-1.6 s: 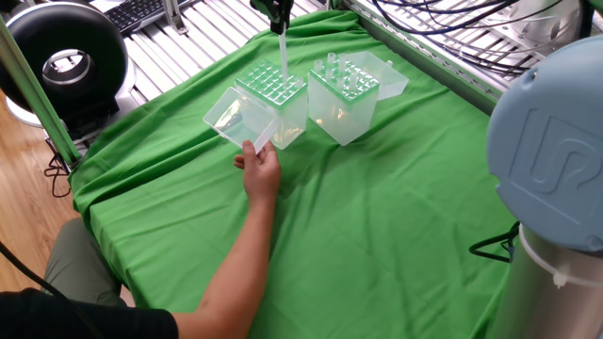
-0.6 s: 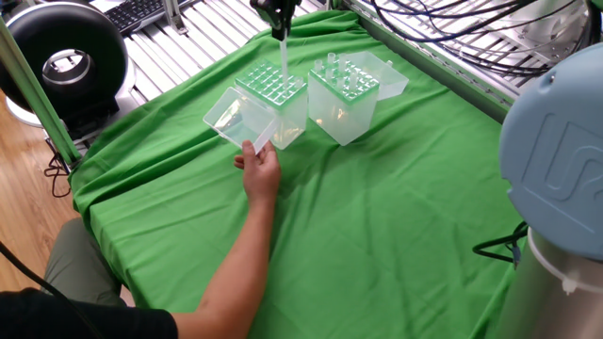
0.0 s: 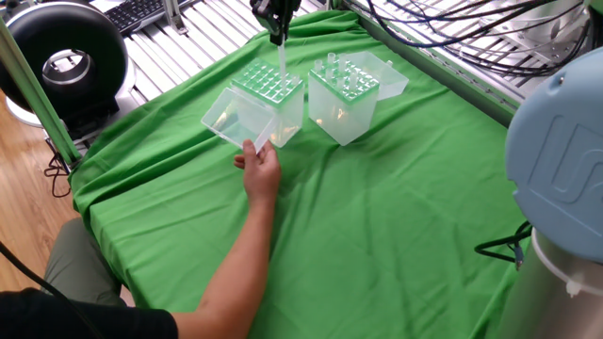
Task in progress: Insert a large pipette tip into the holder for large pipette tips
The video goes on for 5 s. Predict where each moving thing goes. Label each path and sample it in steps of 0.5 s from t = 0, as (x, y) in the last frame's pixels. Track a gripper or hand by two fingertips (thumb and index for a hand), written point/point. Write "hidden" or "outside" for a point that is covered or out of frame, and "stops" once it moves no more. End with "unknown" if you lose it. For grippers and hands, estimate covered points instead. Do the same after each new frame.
large translucent pipette tip: (283, 69) (284, 90) (285, 111) (290, 115) stops
gripper: (275, 44)/(278, 41) (273, 54)/(282, 45) (275, 55)/(283, 47) (281, 53)/(288, 46) (295, 52)/(303, 43) (296, 55)/(304, 45) (276, 56)/(286, 47) (244, 51)/(256, 40) (237, 48)/(248, 38) (235, 48)/(246, 38) (256, 53)/(266, 43)

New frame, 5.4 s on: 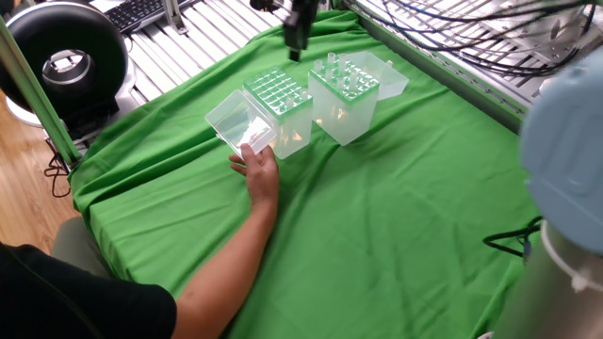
gripper: (294, 61)/(301, 50) (312, 65)/(318, 53) (319, 65)/(325, 54) (320, 69)/(326, 58) (330, 74)/(336, 62) (349, 84)/(355, 72) (343, 87)/(349, 76) (339, 81)/(345, 70) (335, 82)/(341, 71) (333, 85)/(339, 74) (334, 88)/(340, 78)

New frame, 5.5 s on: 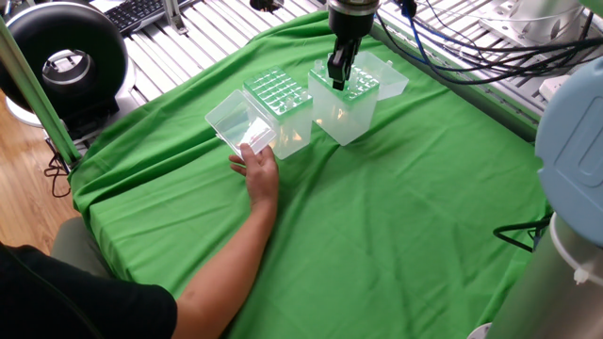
large translucent pipette tip: (344, 100) (344, 99) (343, 99) (343, 97) (344, 90) (348, 81) (353, 75) (345, 70) (337, 63) (344, 54) (342, 41)
clear tip box with green rack and hinged lid: (351, 95) (352, 95) (352, 95) (352, 95) (353, 95) (353, 97) (352, 100) (347, 99) (338, 93) (343, 94) (344, 93)
gripper: (335, 90)/(340, 80) (335, 89)/(339, 81) (335, 88)/(338, 83) (337, 82)/(339, 80) (340, 73)/(341, 71) (348, 59)/(349, 58) (356, 51)/(356, 50) (347, 48)/(347, 46) (337, 39)/(338, 38) (342, 28)/(343, 27) (340, 14)/(341, 13)

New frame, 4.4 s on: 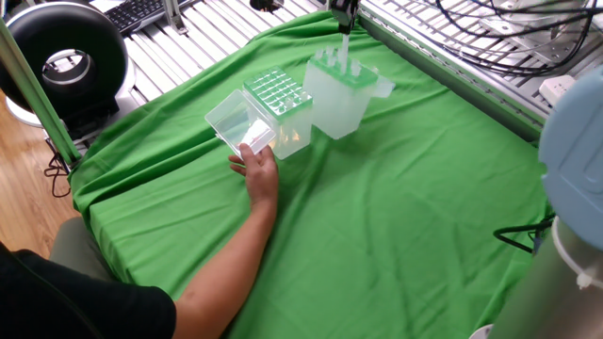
large translucent pipette tip: (344, 57) (343, 43) (339, 36) (333, 35) (331, 38) (311, 42) (291, 45) (276, 50) (267, 58) (262, 65) (267, 67)
gripper: (341, 33)/(342, 32) (341, 17)/(342, 16) (337, 10)/(337, 9) (328, 8)/(328, 7) (333, 11)/(333, 11) (327, 13)/(327, 13) (295, 15)/(295, 14) (263, 23)/(264, 22) (253, 34)/(254, 33) (257, 40)/(257, 40) (262, 42)/(262, 41)

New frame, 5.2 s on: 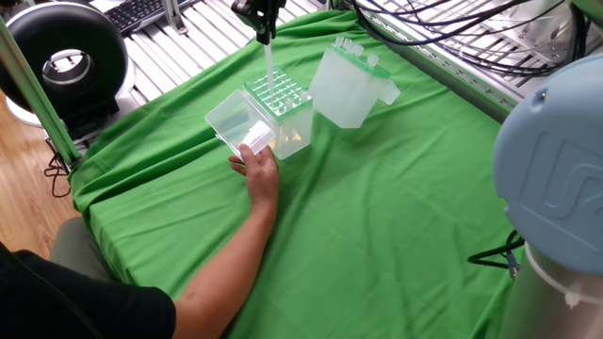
large translucent pipette tip: (269, 68) (269, 68) (269, 71) (267, 74) (271, 99) (274, 114) stops
human hand: (243, 145)/(268, 147) (243, 145)/(268, 147) (243, 145)/(268, 147) (243, 145)/(267, 147) (244, 145)/(267, 147) (272, 146)/(291, 150) (297, 141)/(314, 146) (309, 132)/(324, 136) (321, 122)/(335, 126) (303, 130)/(316, 133) (277, 141)/(289, 144)
gripper: (264, 41)/(264, 41) (265, 42)/(265, 42) (263, 45)/(264, 44) (260, 50)/(263, 47) (255, 63)/(266, 51) (262, 63)/(270, 54) (281, 54)/(288, 43) (282, 51)/(287, 40) (278, 54)/(283, 43) (280, 57)/(289, 48) (304, 59)/(313, 49)

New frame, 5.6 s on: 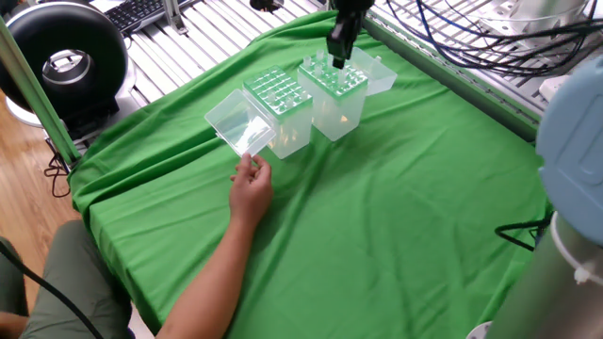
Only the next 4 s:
gripper: (333, 68)/(341, 58) (341, 76)/(348, 67) (342, 82)/(349, 72) (340, 84)/(346, 75) (338, 85)/(344, 76) (338, 83)/(344, 74) (336, 84)/(342, 74) (333, 84)/(339, 74) (331, 82)/(335, 76)

